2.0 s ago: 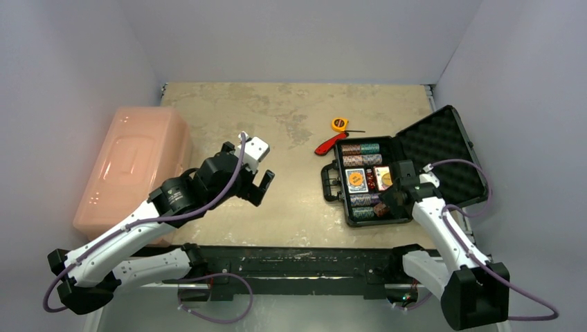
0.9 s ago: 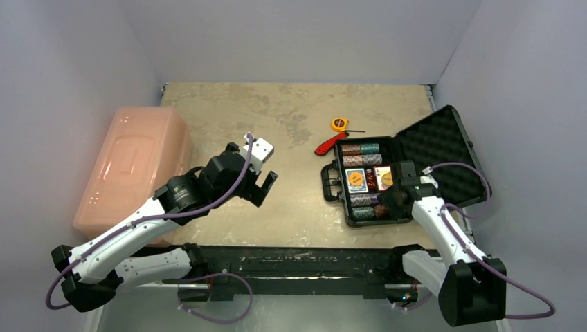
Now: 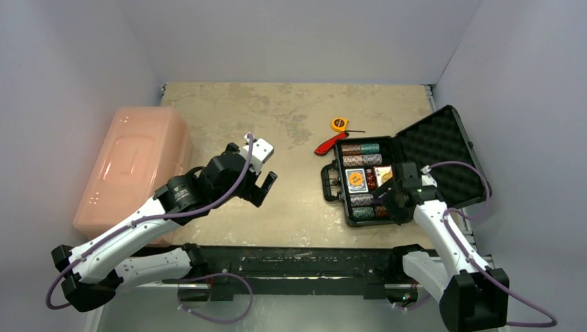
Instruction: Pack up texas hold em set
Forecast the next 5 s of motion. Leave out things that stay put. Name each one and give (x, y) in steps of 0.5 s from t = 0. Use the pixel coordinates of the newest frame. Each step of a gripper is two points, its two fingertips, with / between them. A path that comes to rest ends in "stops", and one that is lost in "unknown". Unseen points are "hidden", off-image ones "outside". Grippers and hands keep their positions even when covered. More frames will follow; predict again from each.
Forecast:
robot's right gripper: (376, 197)/(390, 215) (382, 195)/(394, 208) (397, 199)/(400, 205) (396, 207)/(398, 210) (392, 204)/(394, 208) (389, 179)/(398, 191) (365, 157)/(372, 162) (351, 148)/(351, 148) (342, 148)/(342, 148) (339, 149)/(339, 149) (334, 148)/(334, 148)

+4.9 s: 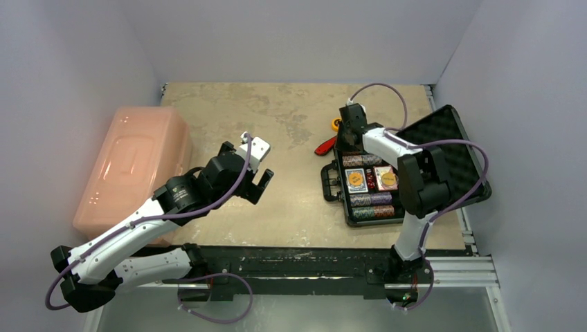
black poker set case: (407, 170) (375, 154) (351, 149) (349, 149) (349, 149) (349, 149) (349, 149) (349, 149) (349, 149) (348, 148) (344, 149)
stack of orange-brown poker chips: (384, 212) (368, 198) (352, 191) stops
red utility knife: (330, 144) (307, 140) (291, 138) stops
robot's left gripper: (239, 166)/(264, 183) (239, 166)/(263, 183) (238, 165)/(262, 182) (236, 164)/(260, 180) (237, 164)/(261, 181) (246, 168)/(268, 185) (262, 189)/(282, 198) (272, 197)/(290, 202) (275, 203)/(292, 207) (277, 207)/(293, 211) (284, 204)/(299, 207)
robot's right gripper: (336, 148)/(336, 148) (303, 153)/(303, 153) (278, 159)/(278, 159) (265, 140)/(286, 136) (304, 101)/(331, 104) (377, 78)/(403, 90) (410, 86)/(426, 97) (404, 95)/(409, 99) (393, 102)/(396, 104) (384, 98)/(387, 99) (361, 106)/(364, 107)

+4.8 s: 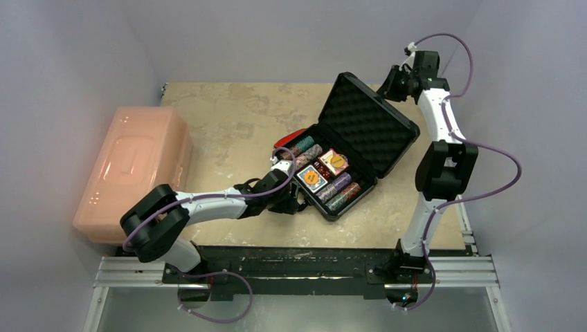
black poker set case: (347, 148) (340, 151) (332, 158) (326, 169) stops
robot's left gripper: (282, 205)/(297, 208) (287, 204)/(302, 207) (288, 204)/(302, 207) (275, 208)/(290, 210) (261, 212)/(277, 215) (250, 209)/(274, 213) (246, 216)/(269, 220) (250, 218)/(272, 221) (250, 218)/(271, 221) (251, 217)/(272, 220) (259, 211)/(273, 214)
robot's right gripper: (375, 94)/(378, 95) (352, 118)/(355, 119) (342, 119)/(345, 119) (332, 129)/(335, 129) (320, 133)/(331, 134) (314, 142)/(325, 141) (304, 150)/(314, 148) (300, 164)/(305, 162) (303, 168)/(305, 167) (303, 172)/(304, 172) (302, 172)/(303, 172)

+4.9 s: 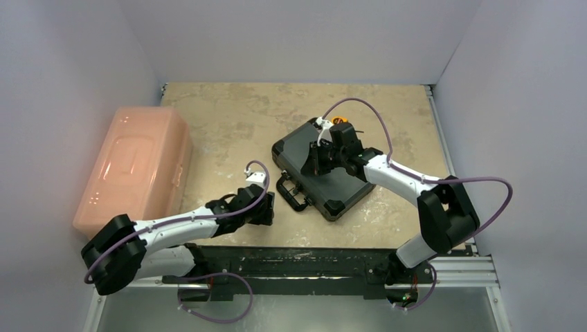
robot's left gripper: (257, 212)/(273, 215) (275, 207)/(275, 207) (284, 204)/(284, 204) (286, 202)/(286, 202) (286, 201)/(286, 201) (288, 199)/(288, 199) (293, 189)/(293, 189) (295, 187)/(295, 187) (298, 183)/(298, 183) (297, 183)/(297, 183) (289, 188)/(289, 188)

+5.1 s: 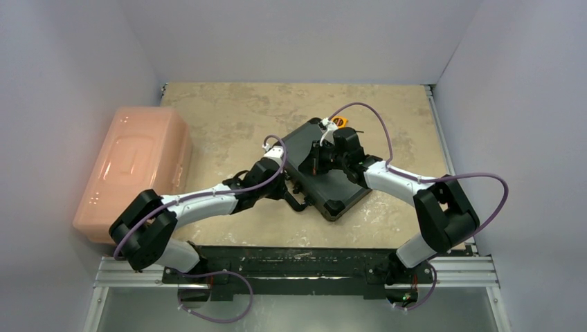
robot's left gripper: (287, 190)/(287, 190) (287, 196)/(287, 196) (288, 196)/(288, 196) (297, 190)/(297, 190) (298, 192)/(298, 192) (298, 193)/(298, 193) (298, 193)/(298, 193) (294, 191)/(294, 191) (279, 183)/(291, 184) (252, 177)/(274, 181) (209, 164)/(237, 166)
robot's right gripper: (300, 171)/(300, 171) (300, 171)/(300, 171) (300, 171)/(300, 171) (300, 171)/(300, 171) (300, 171)/(300, 171) (300, 170)/(300, 170) (305, 179)/(309, 178) (310, 181)/(319, 179) (312, 176)/(323, 173) (313, 169)/(331, 164) (323, 156)/(345, 149)

